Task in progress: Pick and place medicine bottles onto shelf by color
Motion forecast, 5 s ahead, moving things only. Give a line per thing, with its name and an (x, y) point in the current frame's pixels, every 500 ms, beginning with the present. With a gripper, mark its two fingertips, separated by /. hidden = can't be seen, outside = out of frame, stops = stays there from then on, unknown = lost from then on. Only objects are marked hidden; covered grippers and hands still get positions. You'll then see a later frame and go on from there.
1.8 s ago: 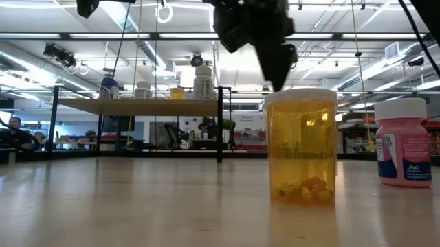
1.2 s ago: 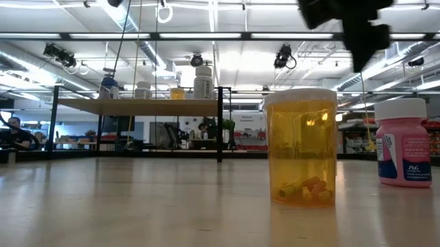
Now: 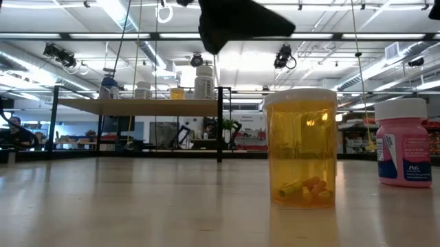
amber pill bottle with white cap: (301, 148) (301, 148) (301, 148) (300, 147) (279, 128) (230, 82) (195, 43) (175, 65) (167, 78) (172, 81) (171, 87)
robot's left gripper: (293, 26)/outside (298, 71)/(306, 20) (309, 114)/(321, 94) (317, 115)/(329, 97) (315, 118)/(324, 104) (260, 75)/(266, 49) (200, 37)/(208, 21) (174, 51)/(184, 46) (169, 72)/(181, 68) (170, 78)/(183, 76) (169, 85)/(181, 83)
robot's right gripper: outside outside outside outside outside (427, 15)/(418, 48) (361, 26)/(365, 52) (263, 33)/(277, 49) (253, 38)/(267, 51) stops

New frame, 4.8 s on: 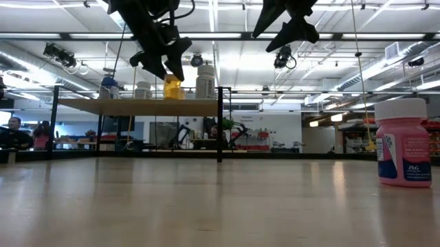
robot's left gripper: (170, 83)/(183, 81) (167, 85)/(180, 83) (166, 85)/(181, 83) (168, 55)/(185, 48) (208, 16)/outside (288, 20)/outside (348, 44)/(388, 6) (378, 79)/(426, 52) (384, 113)/(432, 103) (391, 117)/(436, 109) (396, 117)/(427, 109)
robot's right gripper: (254, 37)/(267, 51) (254, 37)/(267, 51) (254, 38)/(267, 52) (258, 39)/(270, 53) (322, 29)/(322, 50) (367, 8)/(358, 34) outside/(361, 21) outside/(360, 22) outside/(357, 22) stops

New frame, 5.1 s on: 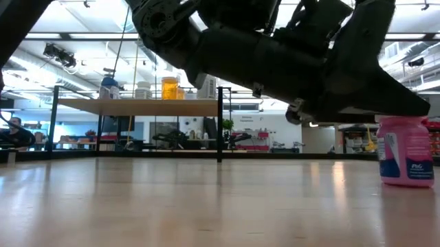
pink medicine bottle with white cap: (404, 143) (325, 54) (231, 25) (160, 29) (131, 50) (129, 78) (131, 82) (136, 85) (138, 86) stops
robot's left gripper: (397, 115)/(425, 107) (325, 47)/(341, 32) (231, 18)/(242, 10) (159, 22)/(171, 20) (126, 44)/(140, 46) (128, 67)/(142, 71) (129, 74)/(142, 77) (133, 77)/(146, 79) (134, 86)/(149, 90) stops
robot's right gripper: outside/(356, 23) (352, 1)/(351, 25) (325, 10)/(331, 27) (310, 16)/(318, 30) (296, 22)/(305, 34) (298, 23)/(306, 36) (299, 22)/(307, 36) (302, 20)/(309, 36) stops

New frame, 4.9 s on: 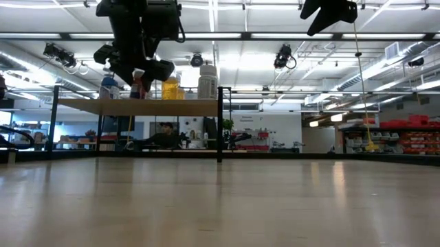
pink medicine bottle with white cap: (138, 86) (136, 94) (131, 94) stops
robot's left gripper: (133, 87)/(148, 91) (132, 77)/(147, 82) (133, 77)/(147, 81) (149, 12)/(161, 7) (114, 13)/(126, 9) (121, 59)/(143, 53) (115, 84)/(136, 82) (121, 94)/(141, 93) (123, 97)/(143, 98) (126, 96)/(140, 97) (126, 95)/(138, 96)
robot's right gripper: (303, 20)/(309, 36) (303, 20)/(309, 36) (302, 20)/(309, 36) outside/(273, 18) outside/(223, 13) outside/(221, 12) outside/(221, 12) outside/(221, 14) stops

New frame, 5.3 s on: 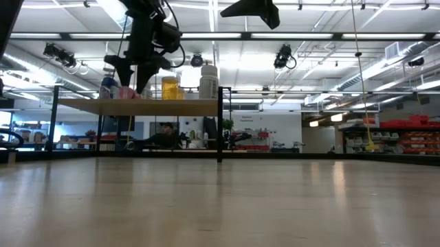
pink medicine bottle with white cap: (129, 93) (132, 93) (132, 93) (129, 93) (128, 93) (130, 93) (132, 87) (137, 63) (137, 39) (128, 53) (124, 67)
robot's left gripper: (124, 93)/(138, 94) (123, 91)/(137, 92) (122, 92)/(136, 92) (134, 87)/(149, 87) (128, 96)/(143, 97) (131, 101)/(144, 102) (132, 99)/(143, 99) (140, 64)/(151, 63) (138, 33)/(150, 34) (123, 50)/(137, 49) (120, 59)/(134, 58)
robot's right gripper: outside/(221, 15) outside/(221, 15) outside/(221, 14) outside/(221, 17) outside/(221, 18) outside/(222, 19) outside/(222, 19) outside/(222, 18) (219, 0)/(228, 26) (225, 5)/(233, 31) (225, 12)/(233, 33)

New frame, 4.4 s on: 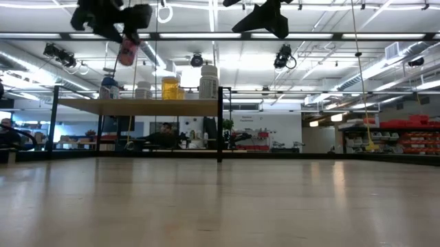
pink medicine bottle with white cap: (129, 50) (125, 64) (127, 75) (130, 82) (132, 84) (134, 85) stops
robot's left gripper: (127, 42)/(140, 42) (120, 60)/(134, 58) (120, 61)/(134, 62) (128, 78)/(141, 81) (127, 79)/(142, 80) (127, 76)/(146, 78) (129, 64)/(150, 66) (159, 0)/outside outside outside outside
robot's right gripper: (225, 6)/(233, 31) (225, 10)/(233, 32) (226, 21)/(236, 39) (237, 58)/(249, 69) (238, 60)/(249, 70) (238, 60)/(249, 70) (240, 62)/(252, 72) (269, 55)/(279, 74) outside/(368, 7) outside outside

